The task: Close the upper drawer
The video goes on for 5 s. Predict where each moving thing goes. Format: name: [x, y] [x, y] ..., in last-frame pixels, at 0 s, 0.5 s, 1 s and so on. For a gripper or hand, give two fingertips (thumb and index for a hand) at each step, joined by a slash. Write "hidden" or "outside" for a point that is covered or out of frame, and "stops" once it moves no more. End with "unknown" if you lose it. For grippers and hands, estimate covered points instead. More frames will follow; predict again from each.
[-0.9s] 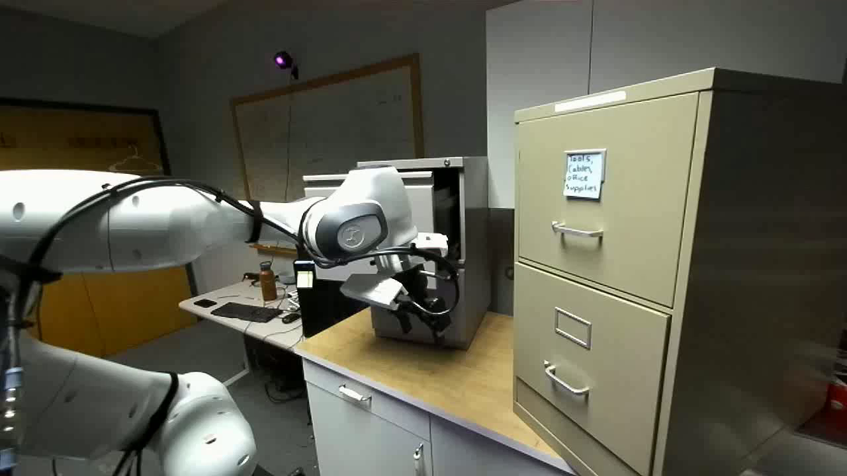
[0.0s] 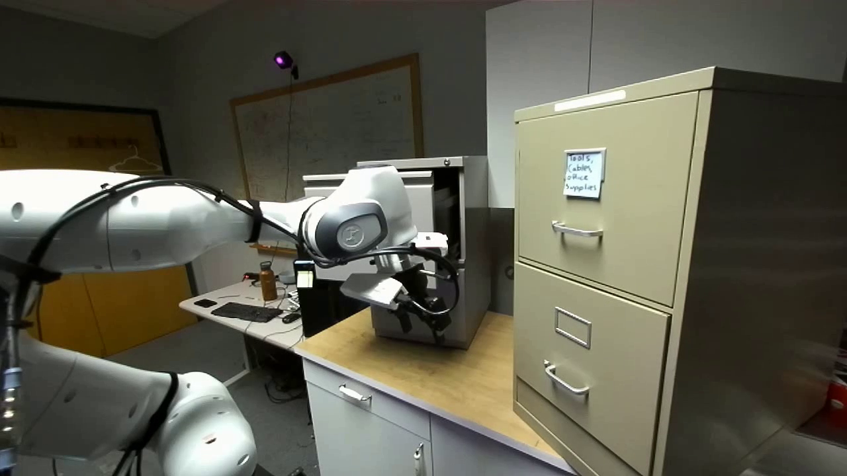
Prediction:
gray cabinet upper drawer: [381, 229] [381, 229] [381, 229] [381, 229] [381, 229] [381, 229] [385, 226] [390, 224] [396, 221] [401, 218] [408, 215]
human hand: outside outside outside outside outside outside outside outside outside [9, 383]/[38, 391] [46, 381]/[74, 389]
gripper: [441, 343]/[410, 332] [441, 343]/[410, 332] [438, 332]/[407, 323] [417, 295]/[392, 291] [394, 259]/[387, 258] [371, 233]/[371, 233] [367, 214]/[366, 214] [371, 215]/[371, 215] [367, 214]/[366, 214] [363, 196]/[363, 196] [371, 189]/[371, 189]

